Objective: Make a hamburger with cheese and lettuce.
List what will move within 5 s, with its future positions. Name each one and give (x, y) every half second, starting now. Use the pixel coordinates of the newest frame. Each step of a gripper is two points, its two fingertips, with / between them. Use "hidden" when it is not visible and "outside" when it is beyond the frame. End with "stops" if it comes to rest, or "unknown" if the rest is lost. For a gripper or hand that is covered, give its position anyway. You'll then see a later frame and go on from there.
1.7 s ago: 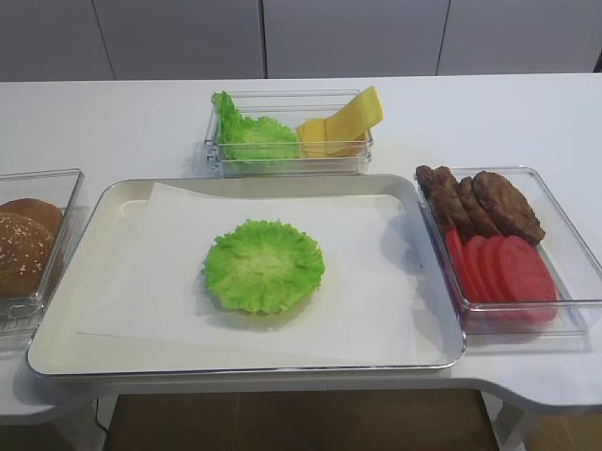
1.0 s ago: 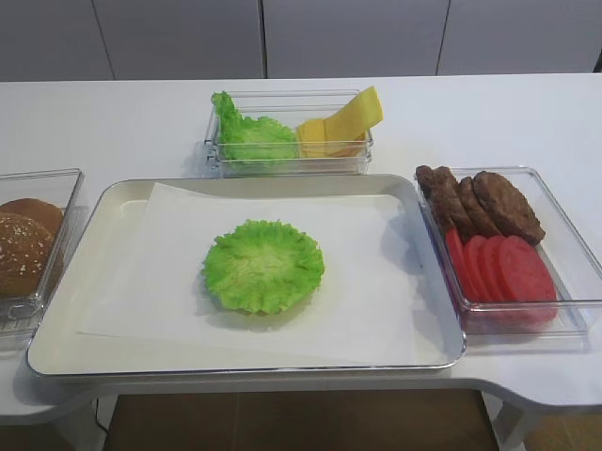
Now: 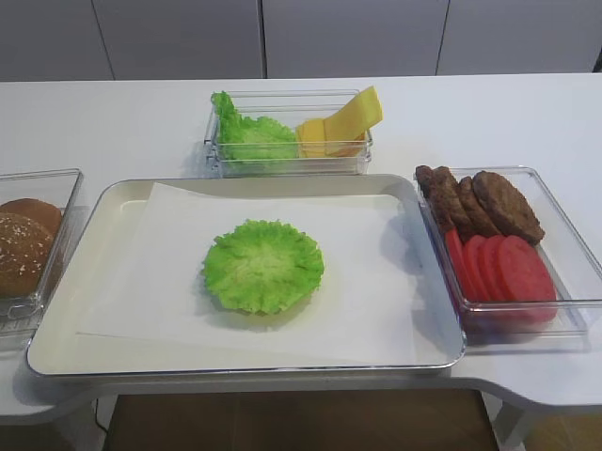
robot's right gripper: outside outside (589, 187)/outside (481, 203)/(531, 204) (458, 222)/(507, 225) (437, 241)/(482, 244) (434, 250)/(477, 252) (433, 254)/(476, 256) (430, 254)/(473, 256) stops

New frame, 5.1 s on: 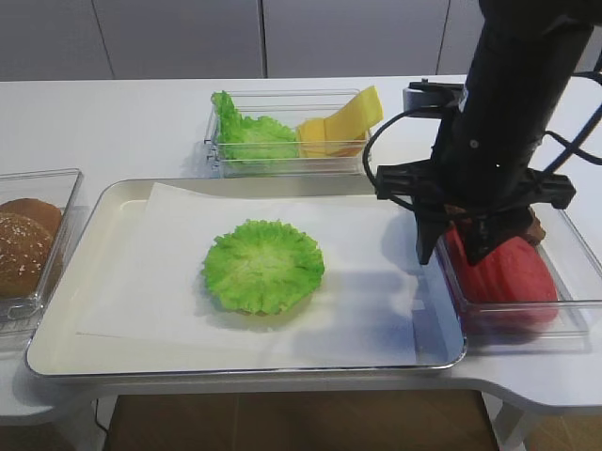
red tomato slice: (462, 268) (462, 268) (462, 268) (463, 269) (460, 262) (457, 255) (447, 225) (431, 203) (394, 195) (336, 176) (322, 186)
robot's right gripper: (426, 257)/(469, 258) (423, 260)/(466, 261) (426, 261)/(468, 262) (446, 263)/(461, 264) (451, 263)/(462, 263) (454, 246)/(465, 246) (439, 196)/(450, 196) (428, 179)/(439, 179) (391, 180)/(402, 180) (337, 160)/(346, 159) (294, 162)/(303, 161)

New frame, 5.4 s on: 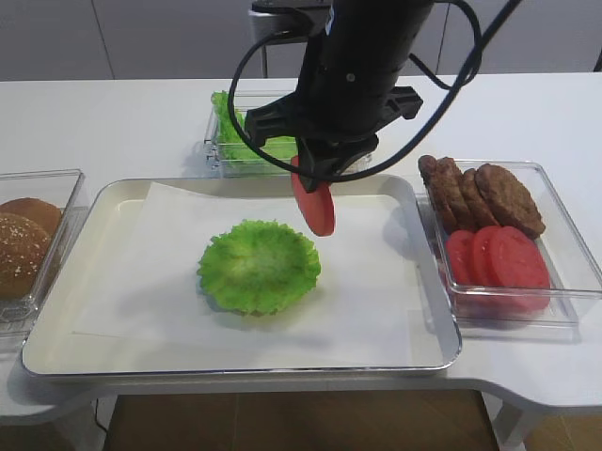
red tomato slice: (312, 195) (309, 202) (305, 209) (301, 214) (298, 219) (308, 188) (304, 198) (300, 210) (297, 216) stops
robot's right gripper: (308, 183)/(317, 181) (304, 193)/(313, 191) (301, 199)/(310, 197) (302, 201)/(311, 199) (293, 208)/(302, 205) (301, 177)/(309, 173) (305, 191)/(313, 187) (295, 206)/(303, 202) (292, 208)/(300, 204) stops

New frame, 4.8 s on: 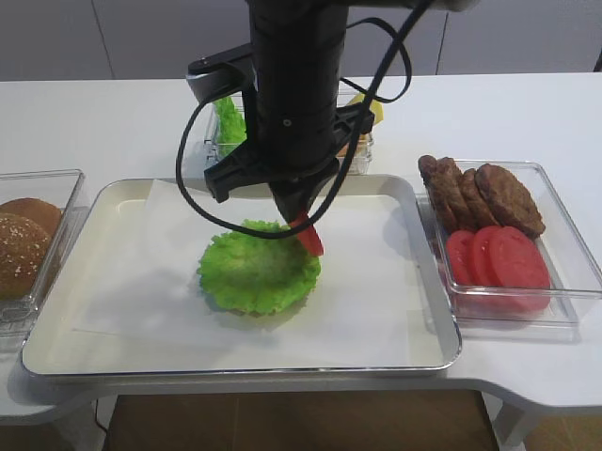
red tomato slice: (297, 220) (297, 220) (297, 221) (297, 222) (295, 225) (292, 229) (280, 243) (268, 258) stops
robot's right gripper: (290, 212)/(298, 207) (289, 213)/(298, 208) (288, 213)/(298, 208) (287, 214)/(297, 209) (284, 217)/(296, 211) (283, 218)/(296, 211) (269, 225)/(306, 206) (235, 234)/(291, 212) (220, 200)/(277, 181) (234, 181)/(287, 161) (319, 142)/(371, 124)

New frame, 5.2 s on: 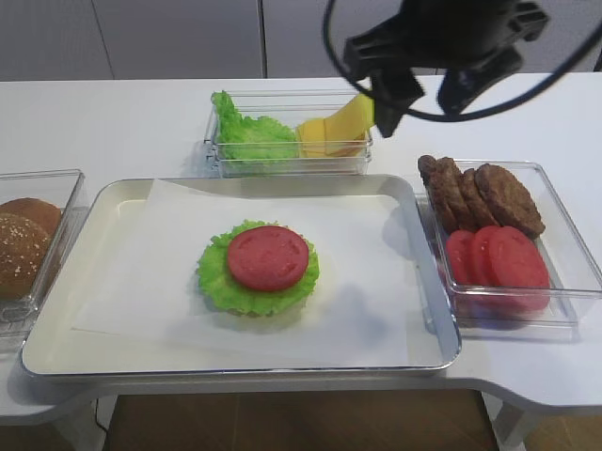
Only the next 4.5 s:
robot's right gripper: (378, 129)/(433, 113) (536, 129)/outside outside outside outside outside stops

